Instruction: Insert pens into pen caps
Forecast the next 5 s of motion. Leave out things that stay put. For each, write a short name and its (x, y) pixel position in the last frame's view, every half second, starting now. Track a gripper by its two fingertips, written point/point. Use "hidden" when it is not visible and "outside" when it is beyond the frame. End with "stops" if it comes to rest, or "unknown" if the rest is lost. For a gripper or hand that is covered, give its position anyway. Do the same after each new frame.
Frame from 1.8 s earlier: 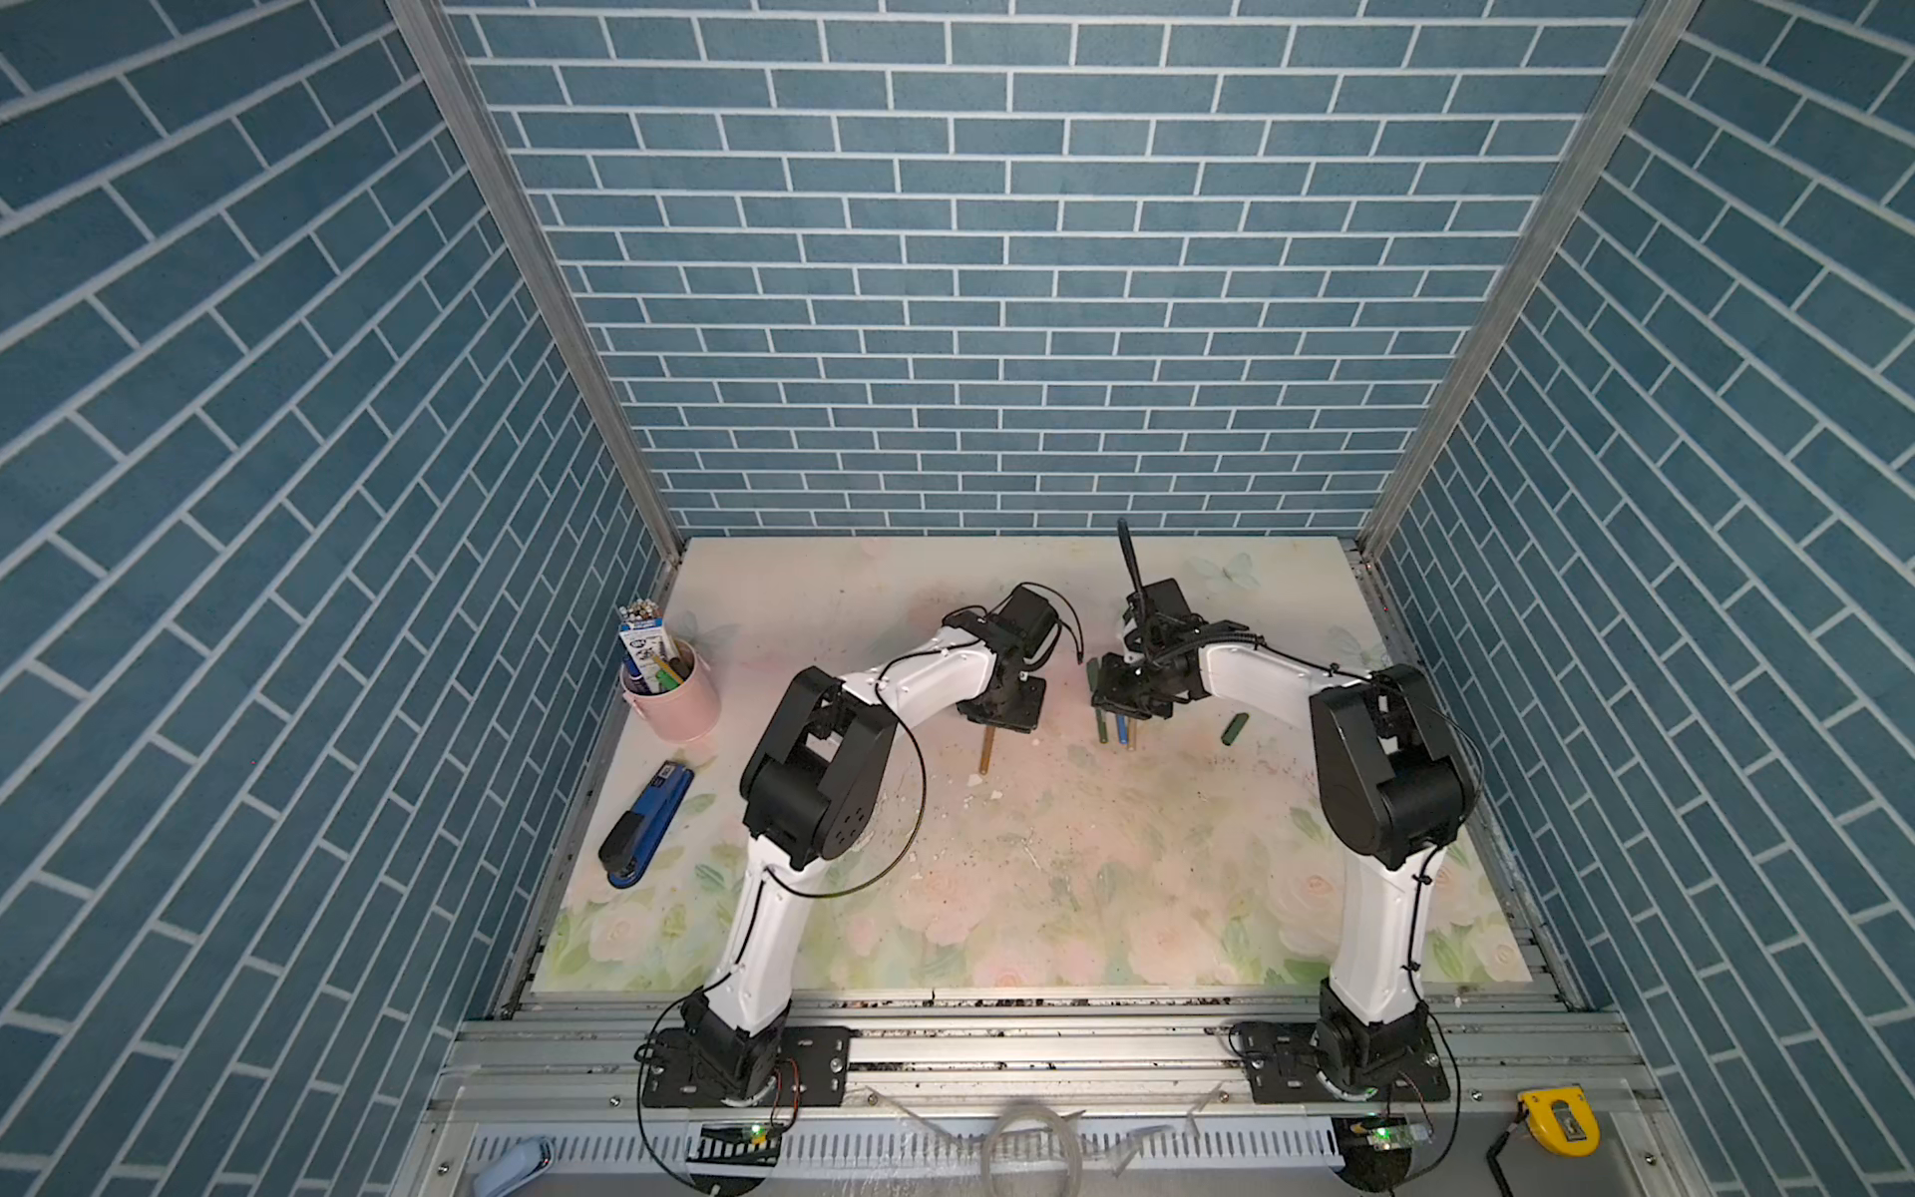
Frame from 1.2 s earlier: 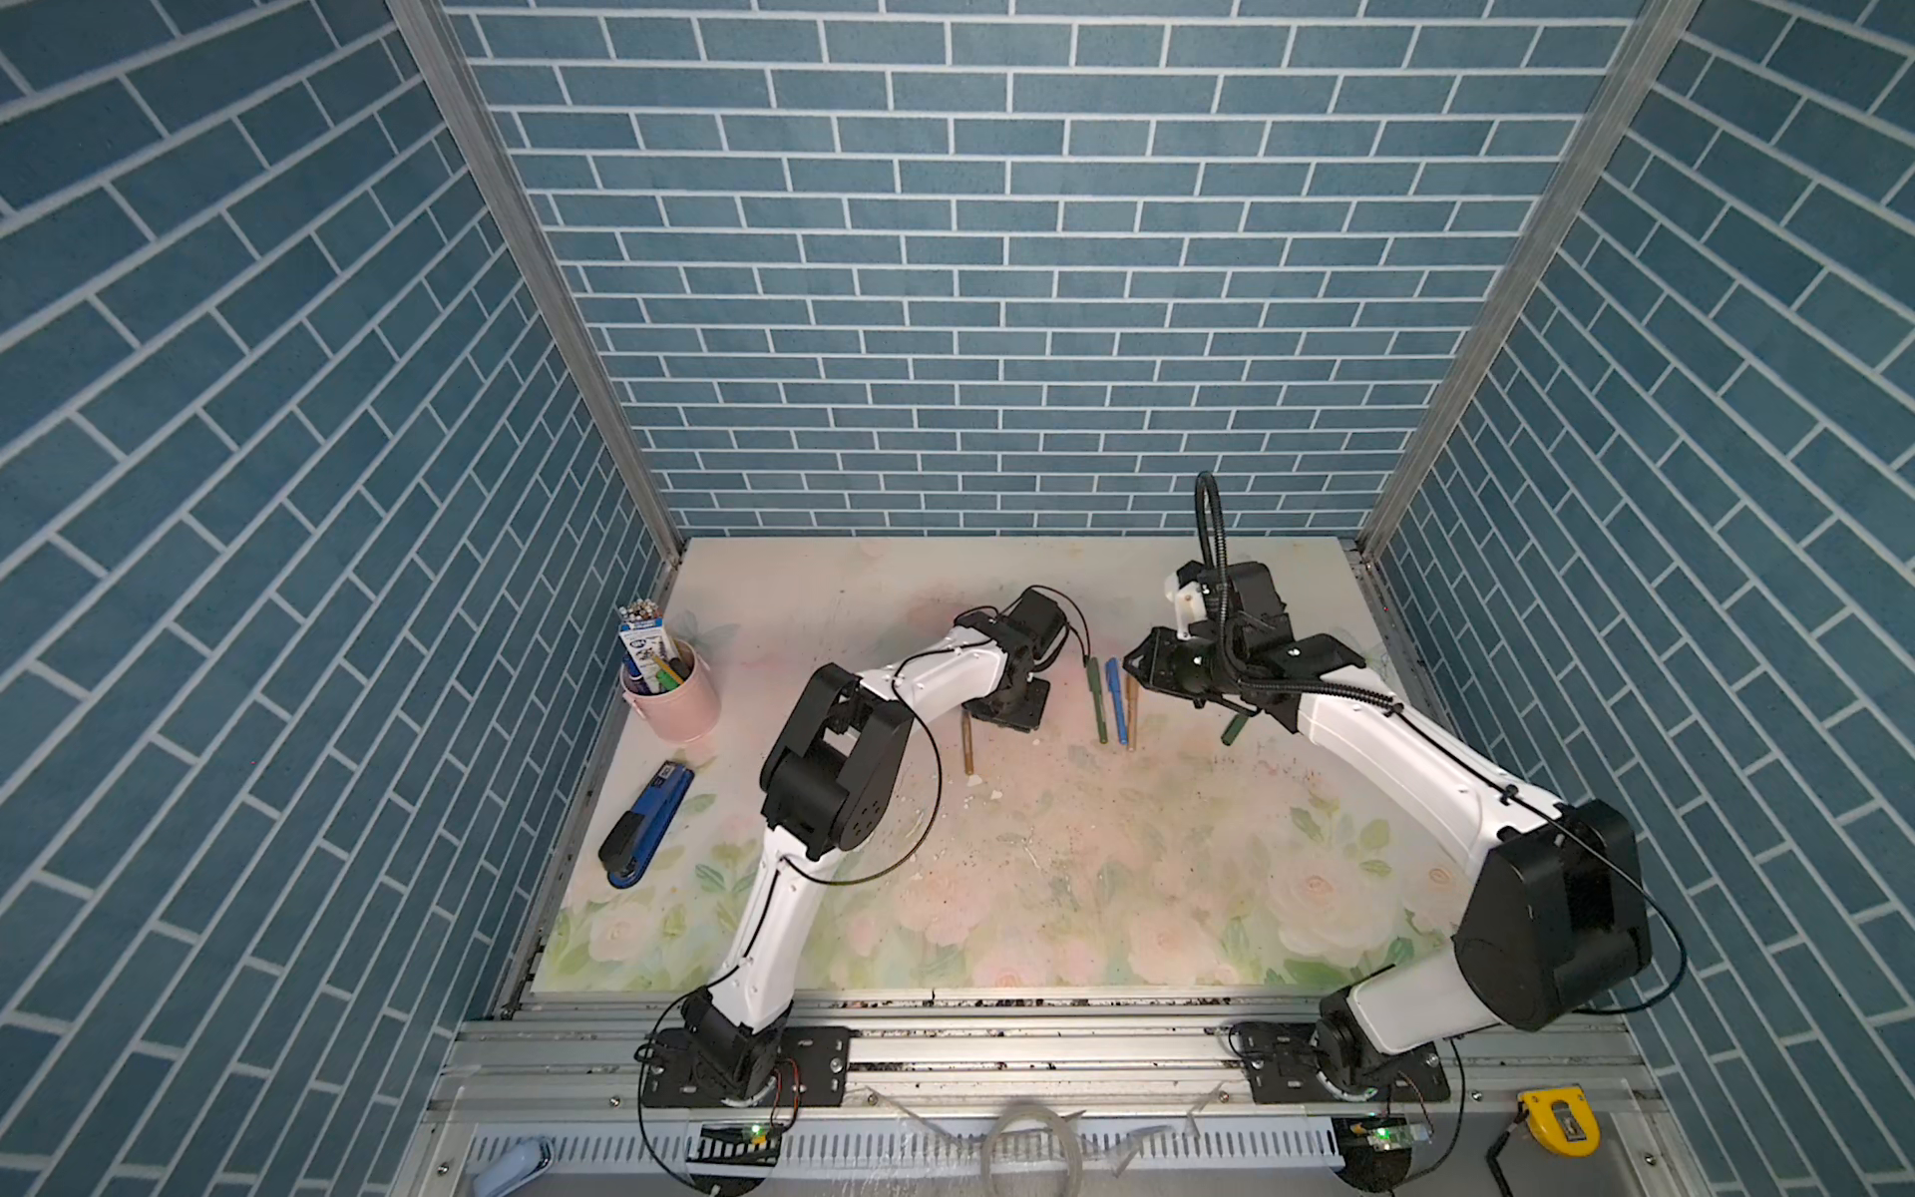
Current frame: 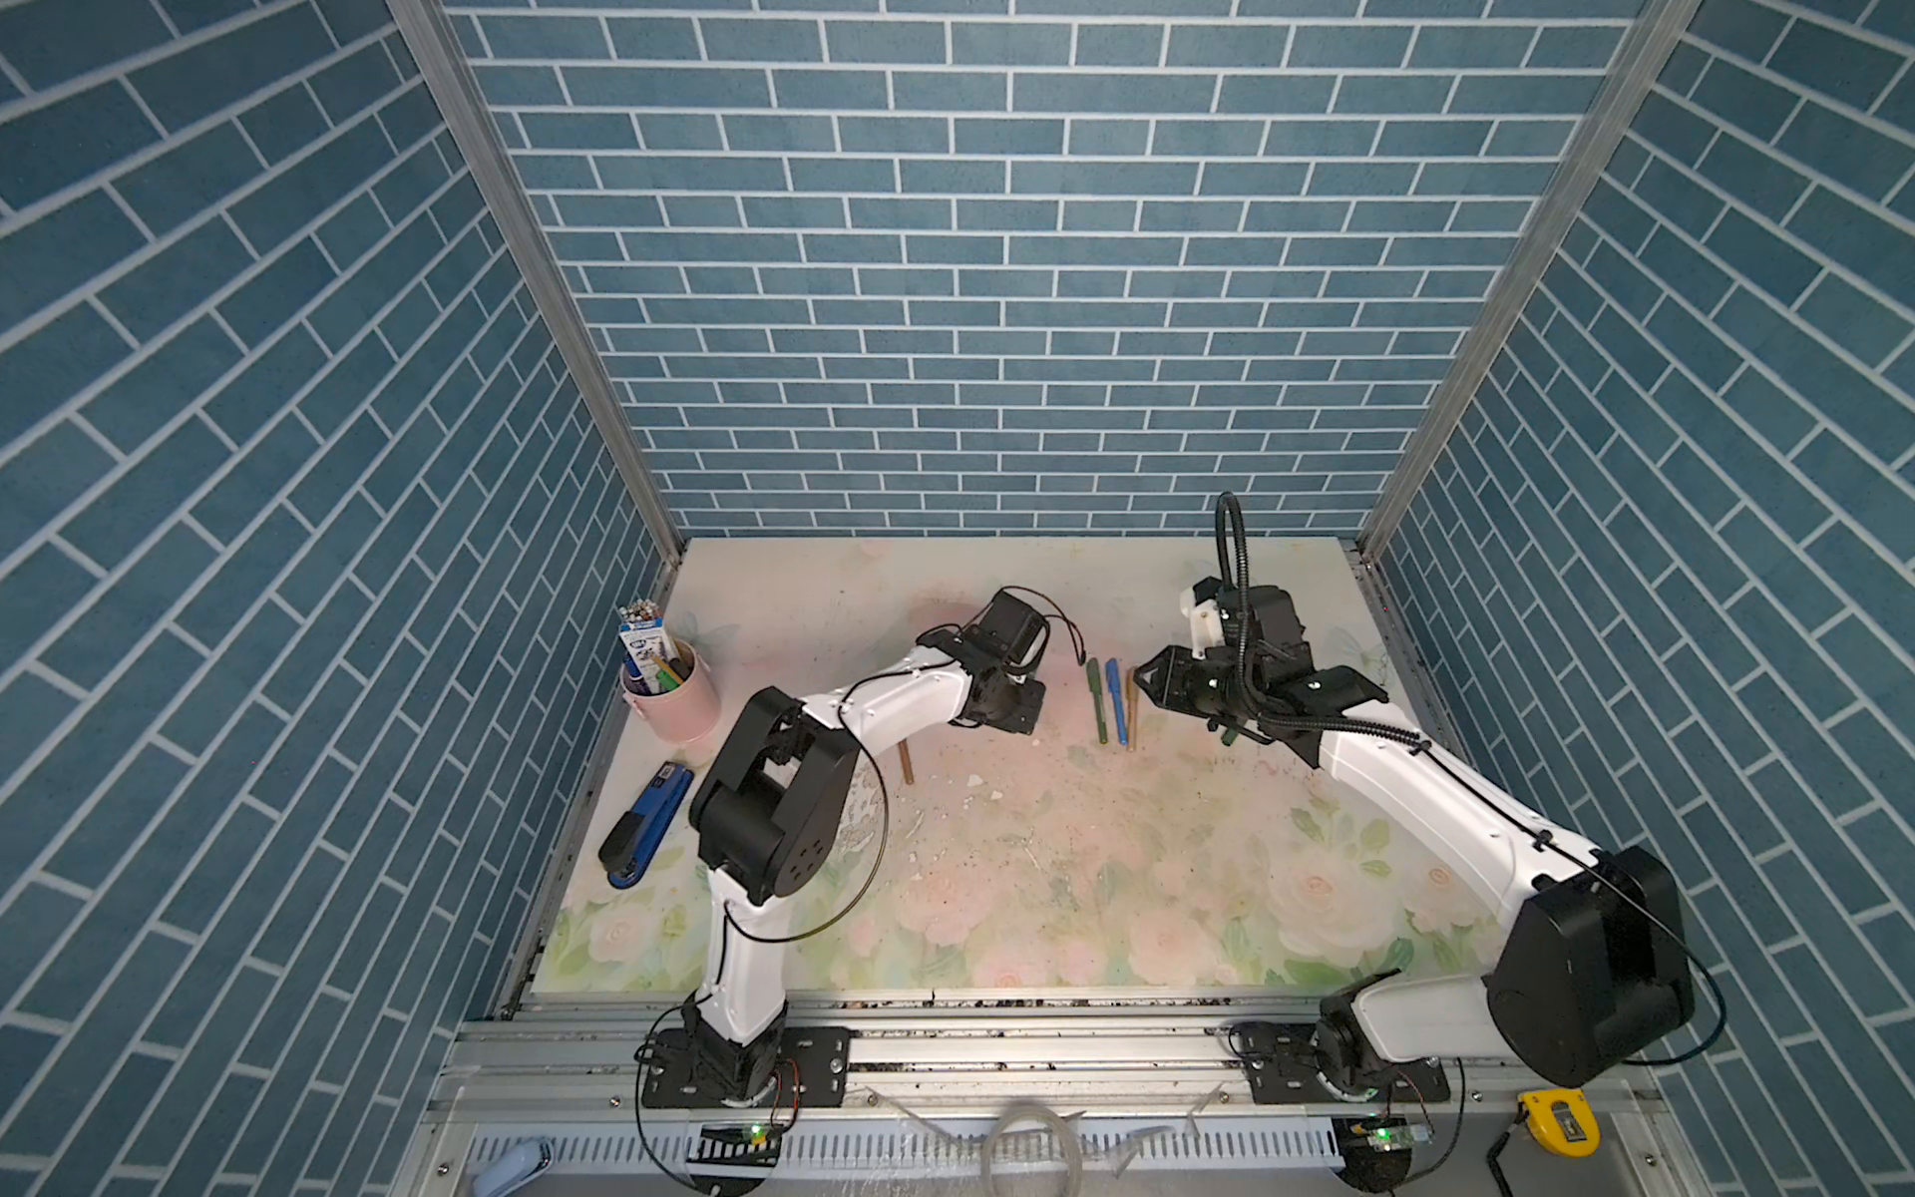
robot's left gripper: (1014, 711)/(1021, 713) (1053, 690)/(1059, 692) (1066, 689)/(1073, 691) (1064, 686)/(1079, 692) (1070, 687)/(1076, 689) (1073, 694)/(1079, 696) (1055, 683)/(1062, 686) (1074, 685)/(1081, 688) stops
robot's right gripper: (1137, 674)/(1151, 678) (1091, 661)/(1114, 671) (1073, 646)/(1088, 653) (1069, 640)/(1073, 642) (1061, 650)/(1065, 651) (1065, 653)/(1069, 654) (1120, 646)/(1136, 651) (1248, 718)/(1262, 727) (1239, 725)/(1256, 734) stops

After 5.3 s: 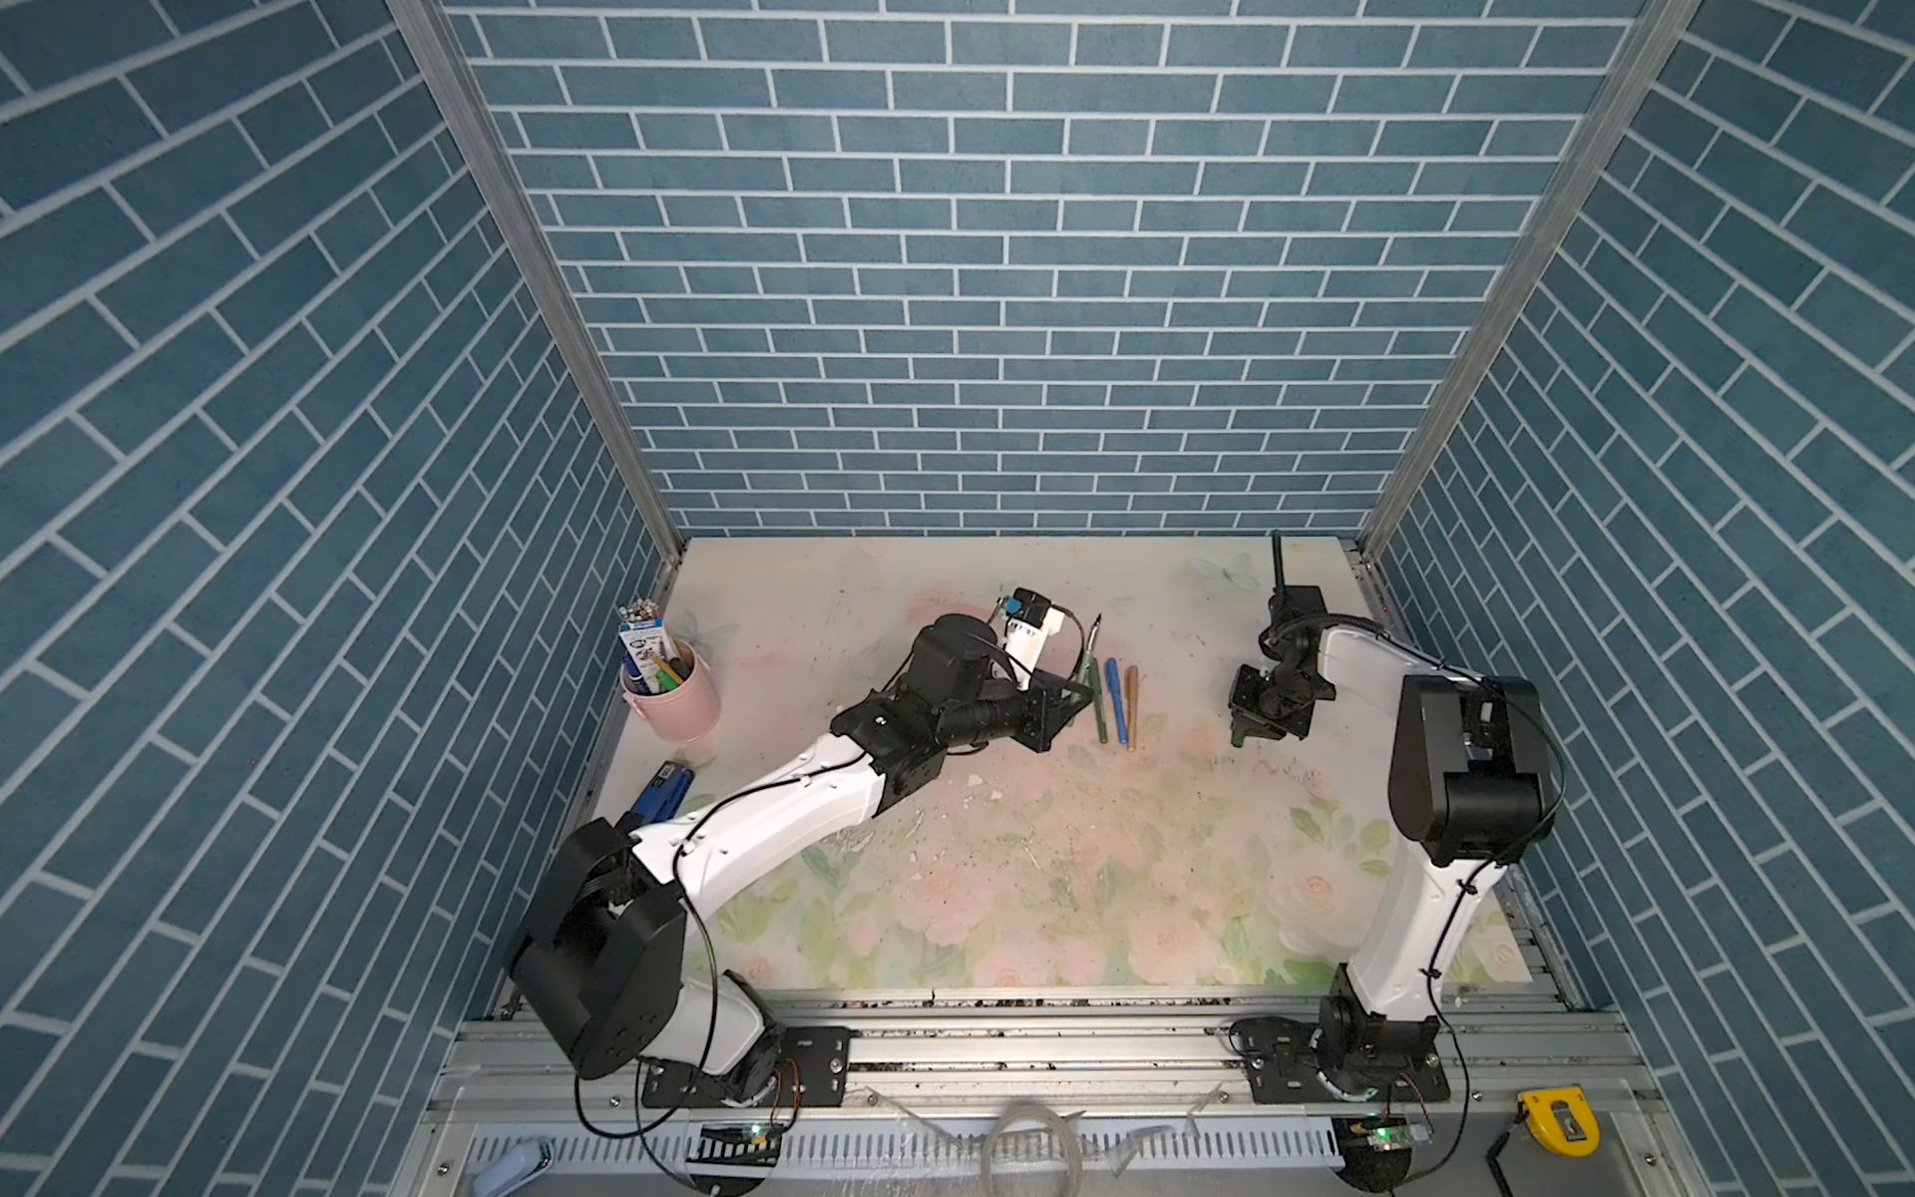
green pen cap: (1236, 730) (1236, 727) (1230, 727) (1236, 727) (1236, 727) (1236, 727) (1233, 726) (1225, 722) (1207, 700) (1165, 630) (1125, 594)
robot's right gripper: (1234, 726)/(1246, 731) (1228, 723)/(1240, 729) (1224, 730)/(1236, 735) (1232, 730)/(1245, 736) (1234, 715)/(1247, 721) (1235, 721)/(1244, 725) (1229, 719)/(1239, 723) (1219, 718)/(1227, 720) (1205, 701)/(1212, 702) (1158, 628)/(1165, 628) (1115, 577)/(1121, 576)

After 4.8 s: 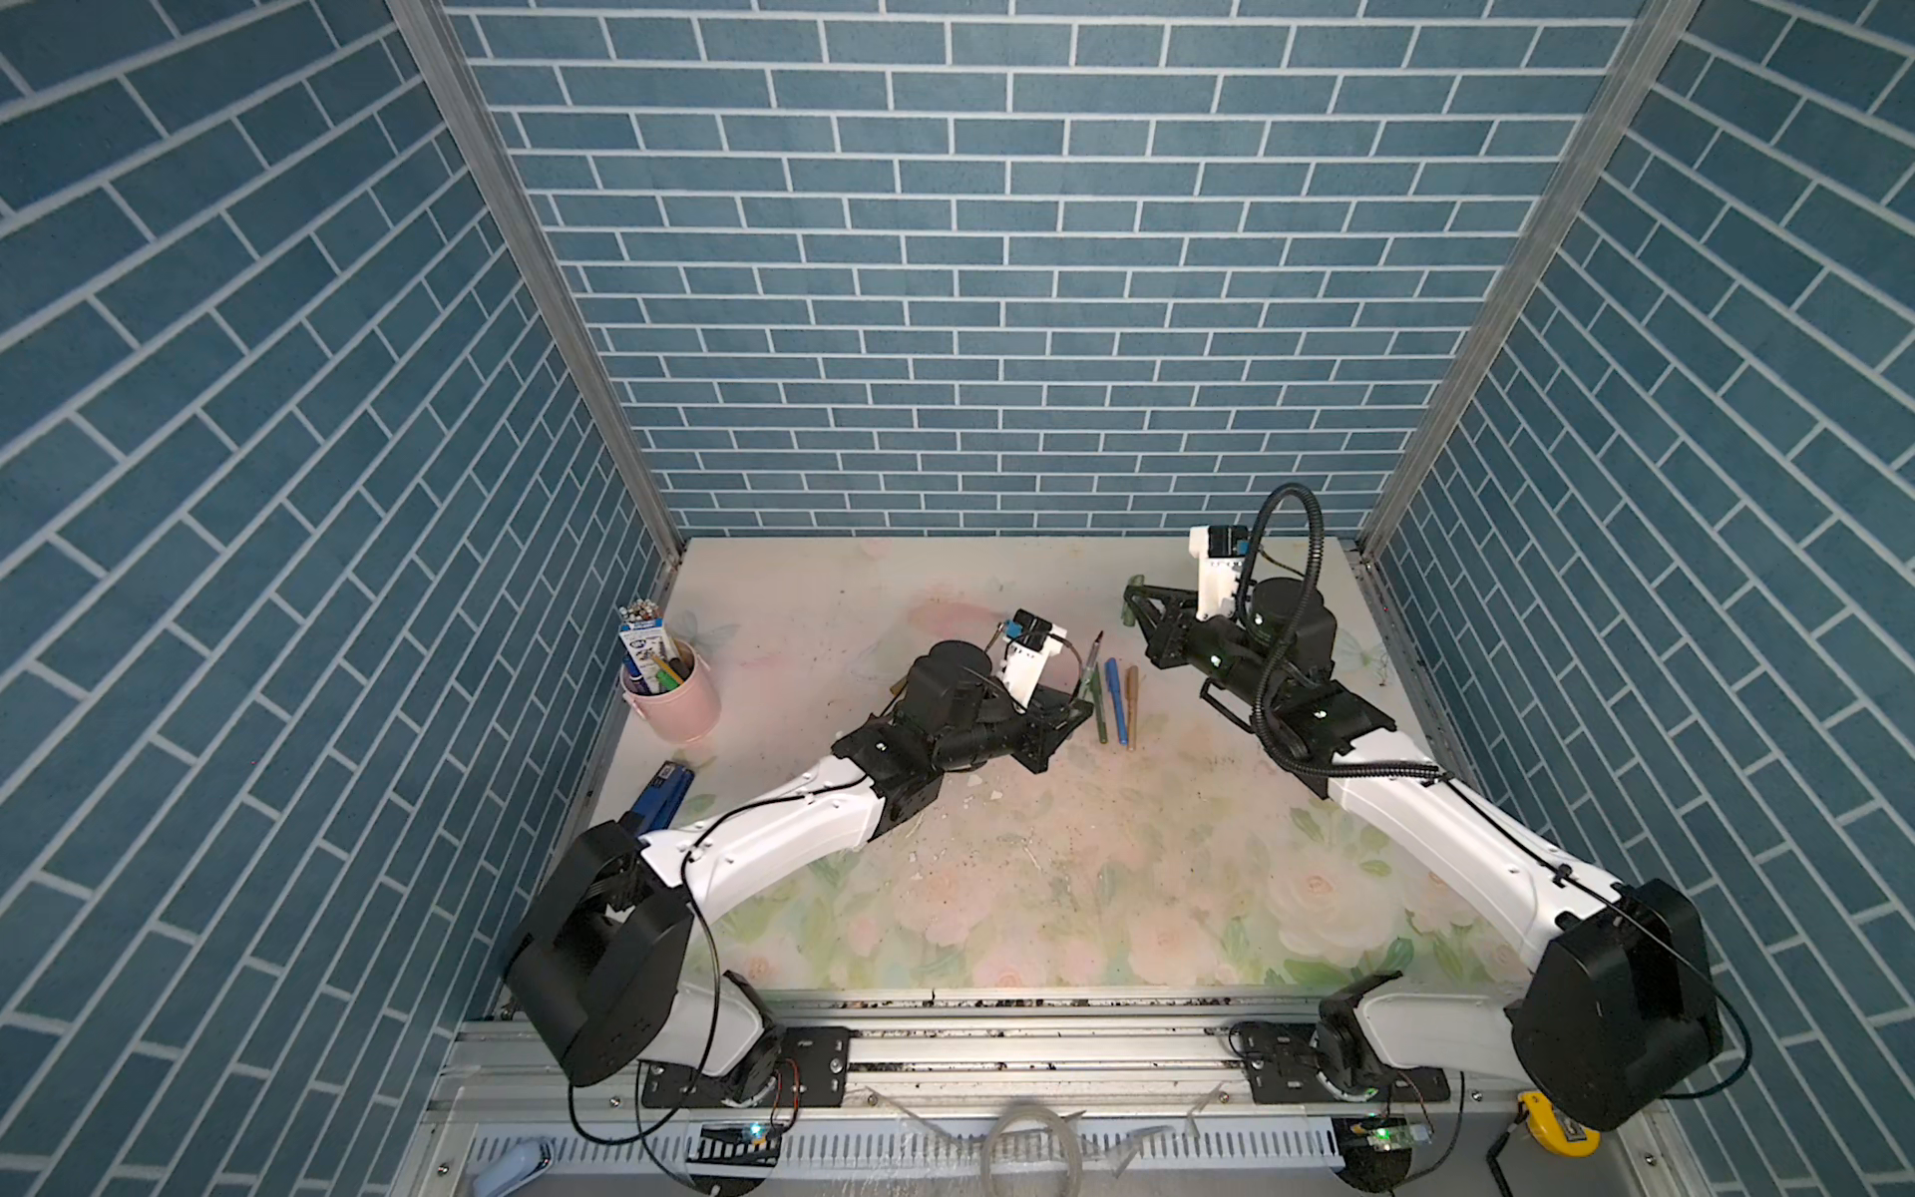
green pen cap: (1131, 598) (1116, 588) (1108, 594) (1103, 605) (1098, 610) (1092, 613) (1081, 624) stops
robot's right gripper: (1130, 590)/(1136, 590) (1112, 572)/(1118, 571) (1104, 590)/(1109, 590) (1100, 600)/(1105, 599) (1092, 605)/(1096, 605) (1089, 609)/(1094, 608) (1077, 621)/(1081, 620) (1067, 625)/(1084, 622) (1082, 605)/(1104, 600) (1078, 608)/(1085, 606) (1072, 613)/(1076, 612)

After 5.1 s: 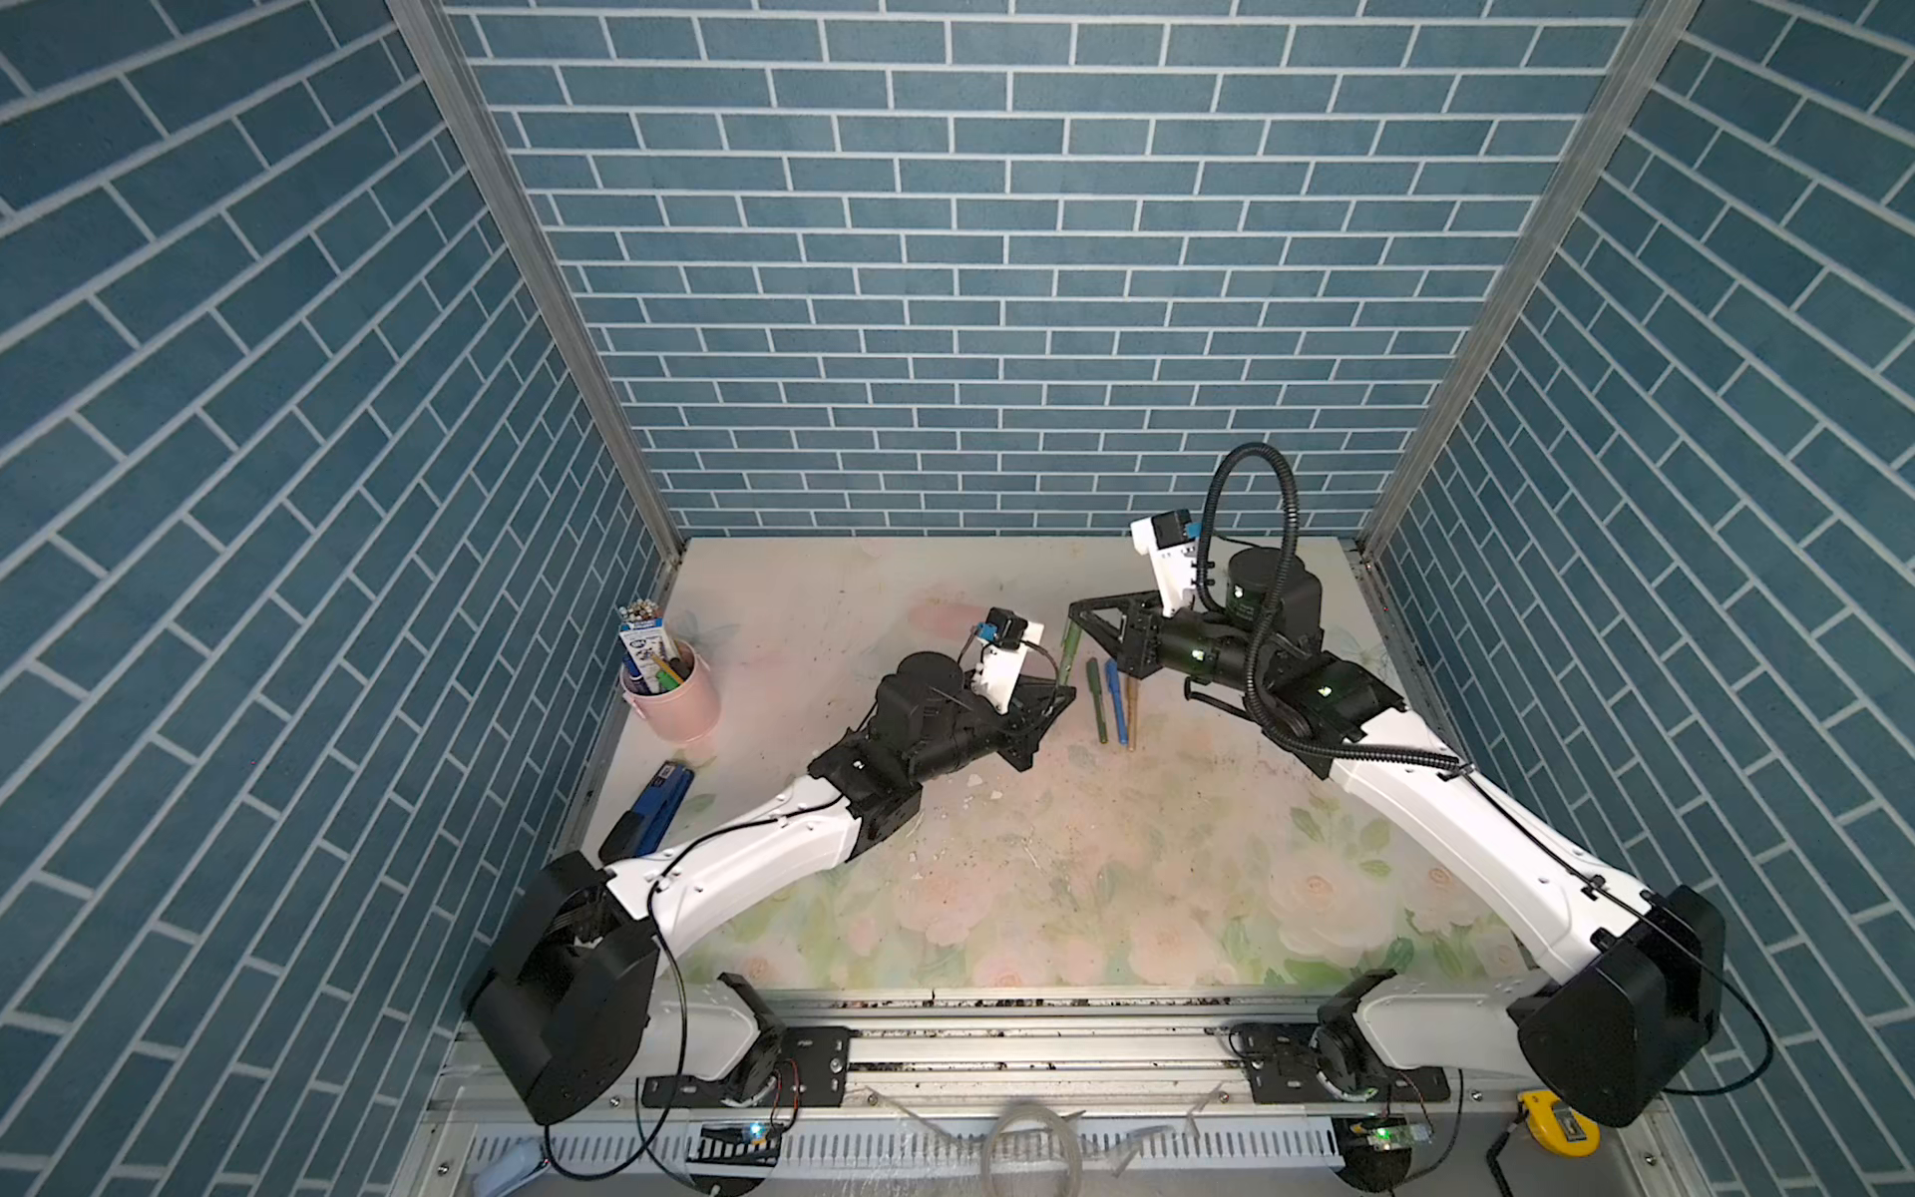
light green pen: (1065, 658) (1080, 631) (1076, 624) (1071, 616) (1062, 604) (1056, 610) (1052, 607) (1047, 604) (1107, 643) (1166, 681) (1165, 721)
green pen cap: (1071, 625) (1089, 596) (1085, 588) (1080, 581) (1065, 569) (1059, 578) (1055, 575) (1050, 572) (1112, 609) (1174, 646) (1168, 685)
robot's left gripper: (1068, 686)/(1074, 691) (1078, 651)/(1085, 656) (1079, 643)/(1086, 648) (1068, 641)/(1075, 645) (1070, 636)/(1076, 640) (1064, 645)/(1069, 650) (1058, 643)/(1064, 648) (1056, 641)/(1061, 645) (998, 622)/(1056, 651) (915, 602)/(983, 601) (867, 650)/(914, 649)
robot's right gripper: (1071, 611)/(1075, 610) (1083, 588)/(1088, 586) (1087, 581)/(1092, 579) (1077, 575)/(1081, 574) (1056, 613)/(1073, 606) (1075, 608)/(1093, 599) (1041, 617)/(1046, 614) (1032, 615)/(1036, 613) (1055, 582)/(1060, 580) (1176, 599)/(1181, 600) (1159, 706)/(1164, 708)

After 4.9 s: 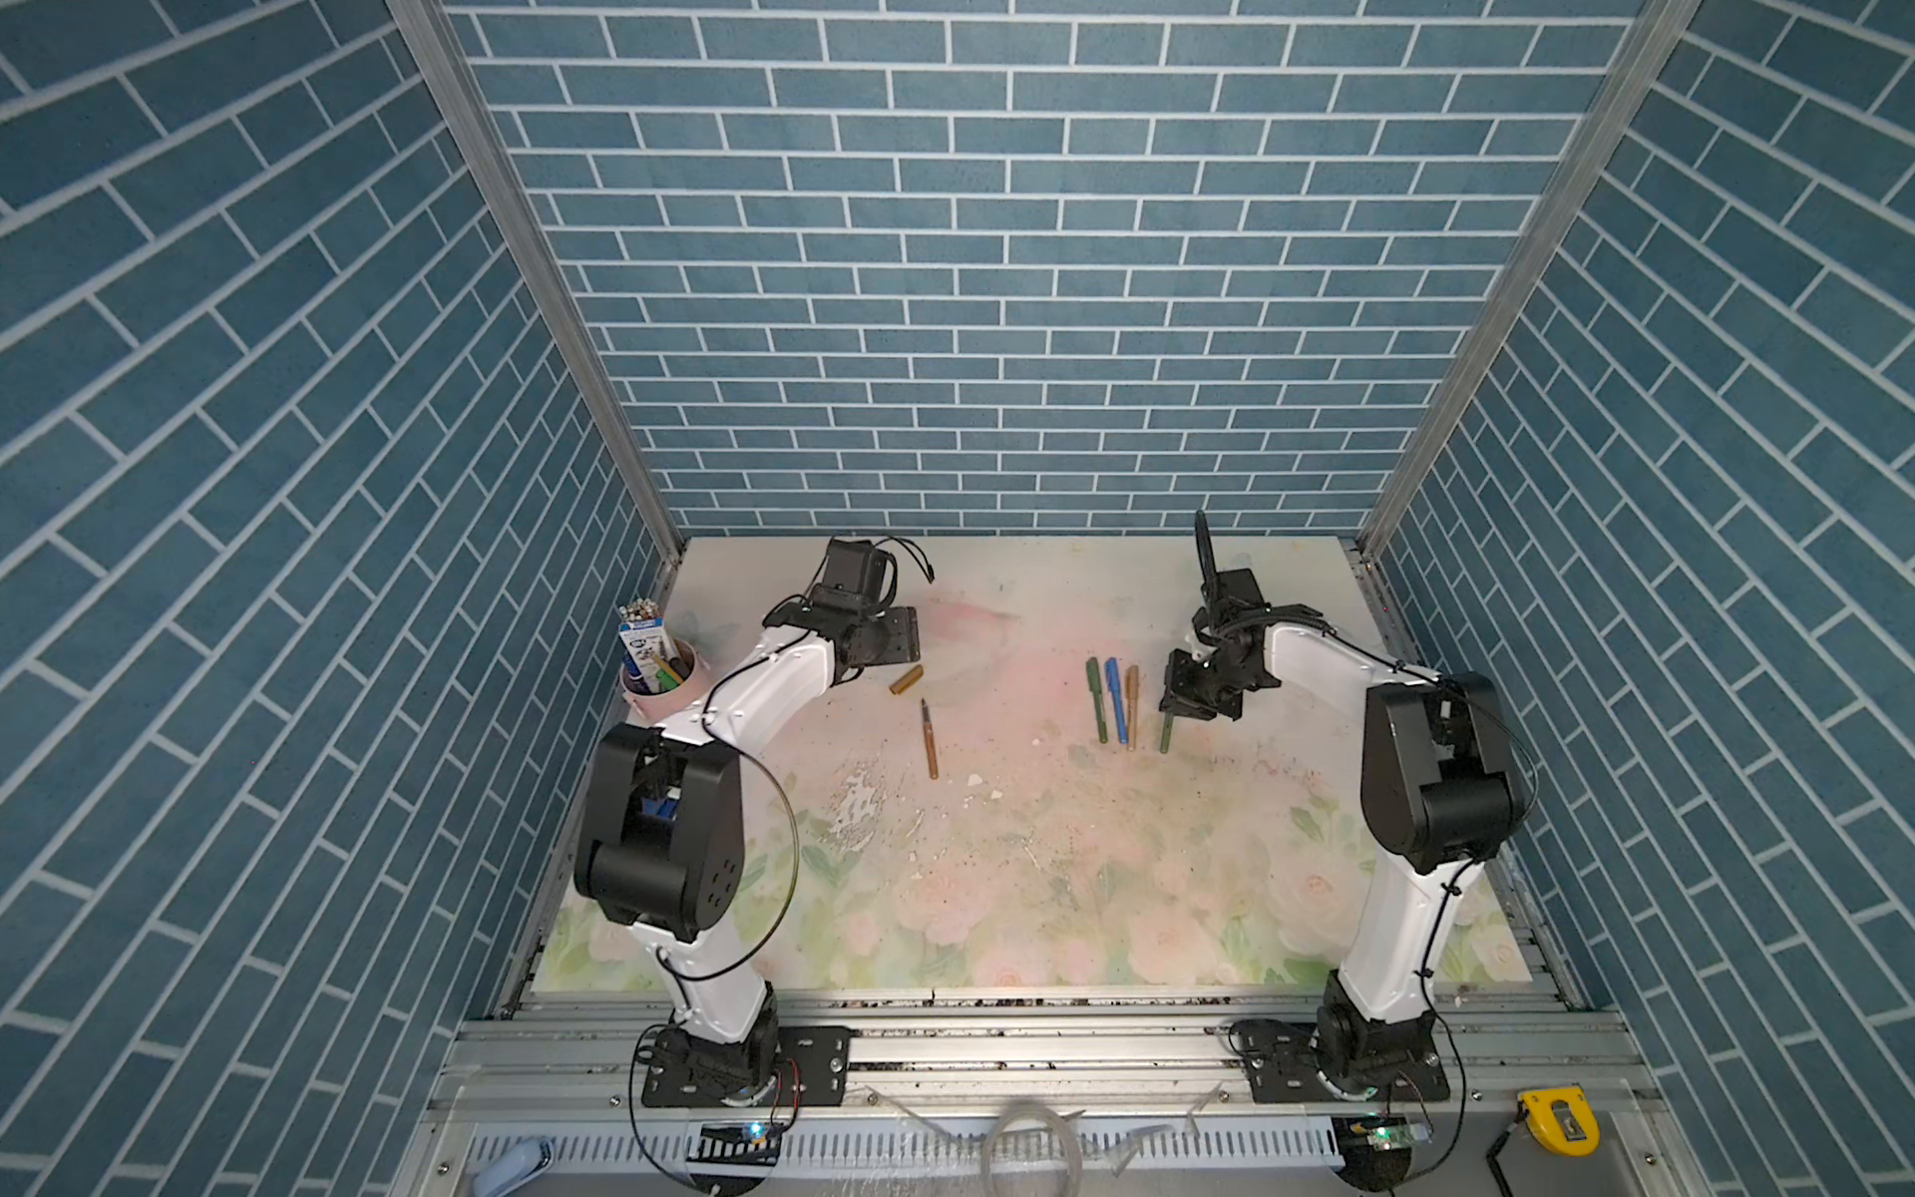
brown pen cap: (904, 679) hidden (904, 682) (905, 684) (908, 685) (910, 685) hidden hidden (1038, 745) stops
robot's left gripper: (864, 641)/(913, 636) (873, 679)/(914, 684) (890, 666)/(921, 673) (900, 683)/(914, 687) (905, 686)/(915, 689) (913, 686)/(922, 688) (974, 693)/(985, 695) (1026, 748)/(1051, 751) (954, 711)/(983, 712) (915, 771)/(938, 770) (919, 764)/(929, 764)
robot's right gripper: (1163, 708)/(1169, 709) (1152, 708)/(1161, 711) (1149, 709)/(1165, 715) (1157, 686)/(1174, 692) (1154, 684)/(1171, 689) (1155, 684)/(1171, 689) (1155, 686)/(1171, 691) (1149, 693)/(1165, 697) (1137, 696)/(1151, 699) (1123, 697)/(1136, 699) (1118, 698)/(1130, 700)

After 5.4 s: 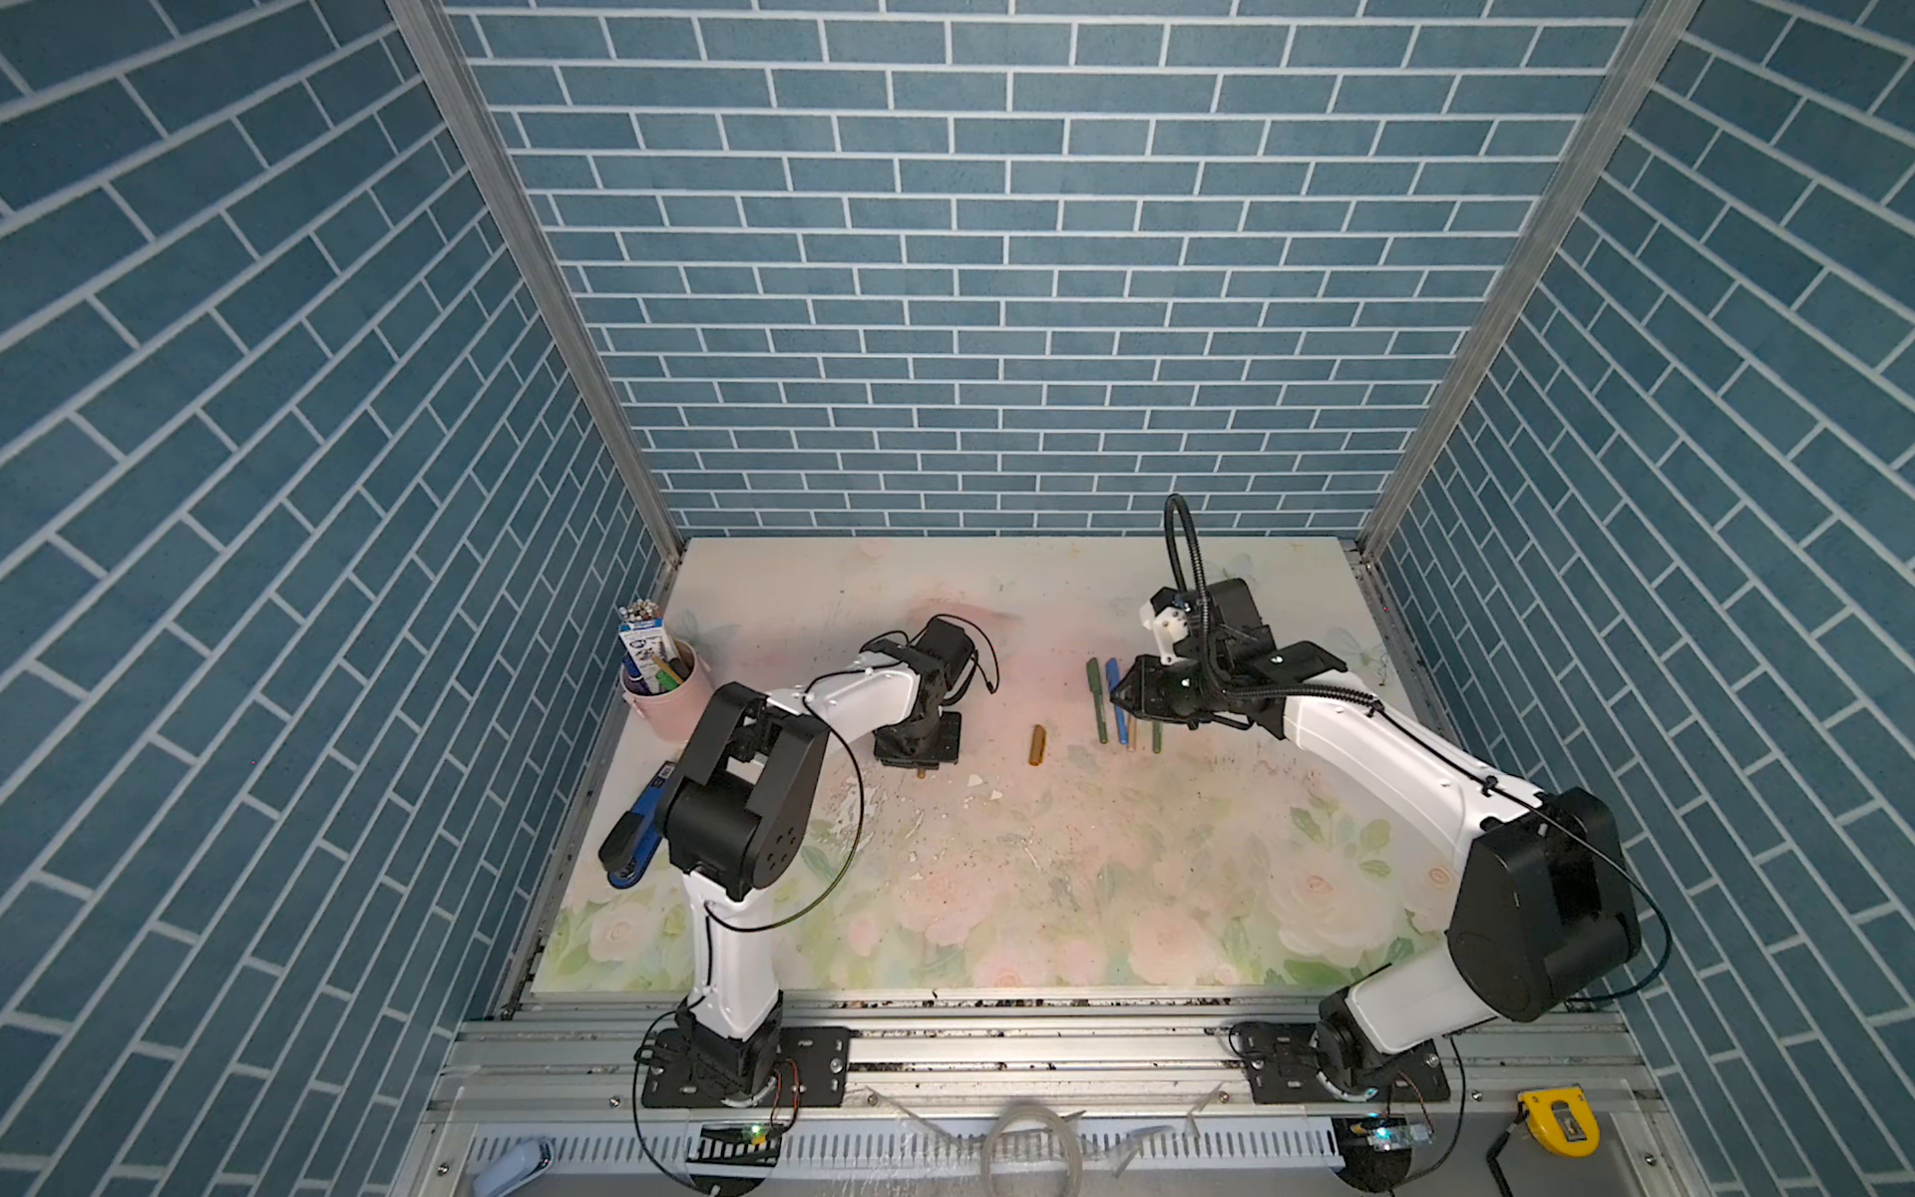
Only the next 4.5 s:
brown pen: (925, 739) (973, 713) (1013, 690) (1020, 682) (1017, 677) (997, 645) (989, 613) (1009, 632) stops
robot's left gripper: (920, 763)/(927, 763) (986, 736)/(992, 737) (1019, 725)/(1024, 726) (1018, 724)/(1033, 727) (1022, 717)/(1028, 718) (985, 673)/(993, 674) (996, 661)/(1002, 665) (1011, 673)/(1018, 677) stops
robot's right gripper: (1110, 696)/(1122, 698) (1035, 704)/(1058, 706) (1018, 685)/(1032, 687) (1017, 682)/(1021, 683) (1012, 677)/(1015, 677) (1041, 662)/(1050, 665) (1054, 723)/(1069, 726) (1039, 730)/(1050, 732) stops

